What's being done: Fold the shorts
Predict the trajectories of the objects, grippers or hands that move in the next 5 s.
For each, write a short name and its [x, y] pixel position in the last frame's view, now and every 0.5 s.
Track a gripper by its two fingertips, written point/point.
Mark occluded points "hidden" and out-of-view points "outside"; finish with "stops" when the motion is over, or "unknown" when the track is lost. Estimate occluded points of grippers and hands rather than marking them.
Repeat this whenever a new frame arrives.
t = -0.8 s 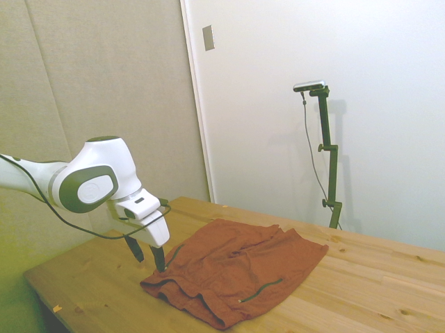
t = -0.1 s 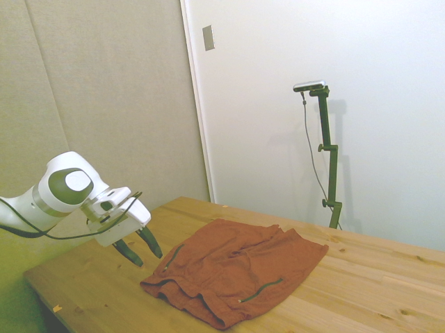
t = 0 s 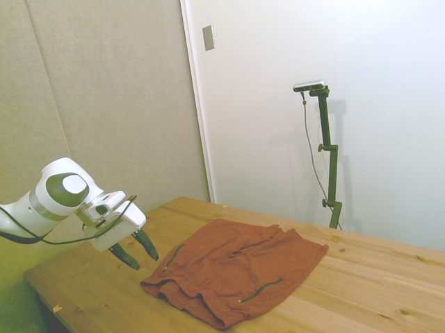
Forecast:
rust-orange shorts: [235, 269] [235, 269] [235, 269] [235, 269] [236, 269] [236, 269] [240, 271] [247, 273] [250, 276] stops
gripper: [156, 257]/[139, 265] [150, 271]/[132, 282] [163, 273]/[147, 285] [161, 270]/[146, 280] [157, 275]/[149, 280] [157, 277]/[156, 278] [162, 250]/[162, 250] [198, 243]/[198, 243] [221, 279]/[221, 279] [237, 316]/[237, 316] [246, 283]/[238, 284]

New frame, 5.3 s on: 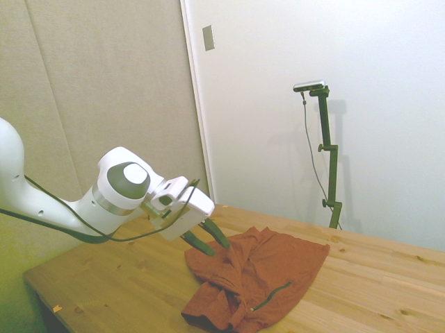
rust-orange shorts: [250, 277] [250, 277] [251, 277] [252, 276] [252, 276] [252, 276] [252, 276] [254, 276] [258, 276] stops
gripper: [219, 245]/[207, 251] [187, 243]/[173, 258] [205, 244]/[190, 259] [213, 240]/[199, 254] [214, 240]/[199, 253] [211, 246]/[202, 253] [206, 250]/[204, 251] [225, 231]/[225, 231] [277, 216]/[277, 216] [312, 221]/[312, 221] [309, 217]/[303, 218]

